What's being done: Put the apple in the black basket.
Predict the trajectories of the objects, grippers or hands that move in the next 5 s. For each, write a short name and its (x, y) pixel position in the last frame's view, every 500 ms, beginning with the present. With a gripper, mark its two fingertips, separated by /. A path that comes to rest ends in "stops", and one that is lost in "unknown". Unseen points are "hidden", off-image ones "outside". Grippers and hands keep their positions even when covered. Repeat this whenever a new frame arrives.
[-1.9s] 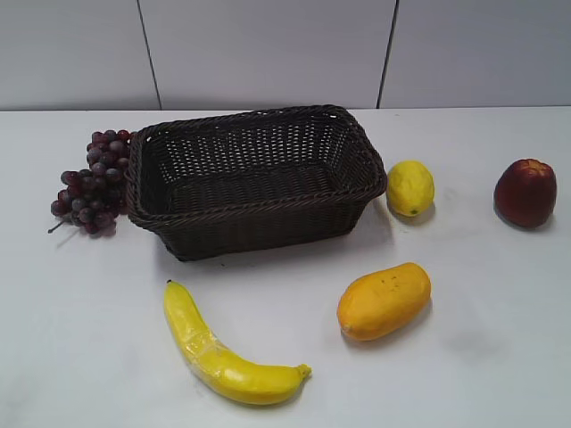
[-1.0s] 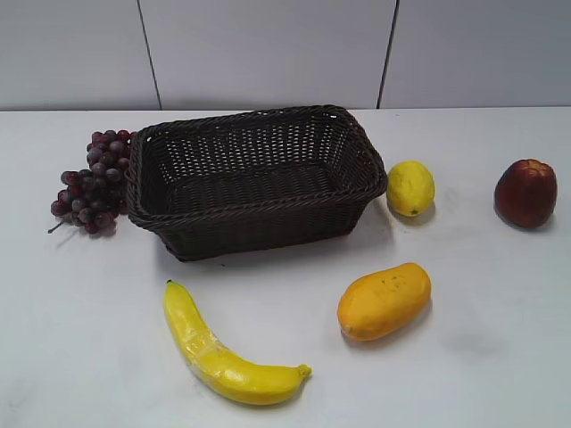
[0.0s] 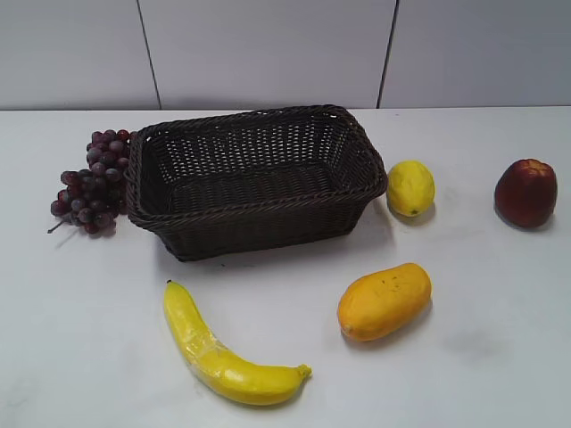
dark red apple: (525, 193) (525, 193) (525, 193) (525, 192) (523, 192) (522, 191) (525, 181) (530, 166) (528, 134) (436, 80) (323, 81)
robot's right gripper: outside outside (548, 125)/outside (526, 161)/outside (520, 175)/(569, 174) (508, 194)/(555, 194) (509, 193)/(554, 193) (511, 186)/(557, 186) (524, 144)/outside (447, 70)/(493, 63) (304, 65)/(347, 56)

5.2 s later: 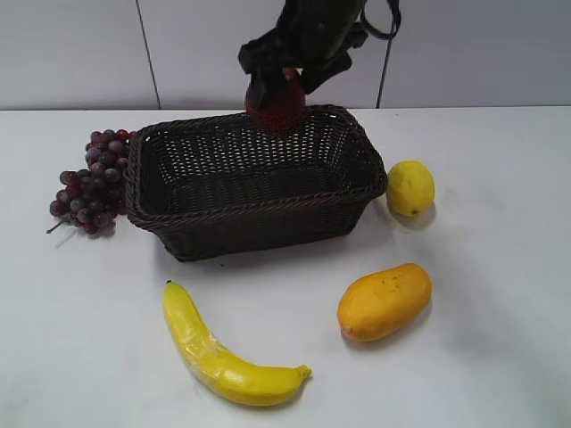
dark red apple: (275, 102) (259, 174) (256, 178) stops
robot's right gripper: (265, 96)/(306, 86) (245, 171)/(282, 161) (242, 178)/(280, 170) (234, 117)/(282, 108) (301, 15)/(348, 14) outside/(489, 4) (532, 40)/outside outside outside outside outside

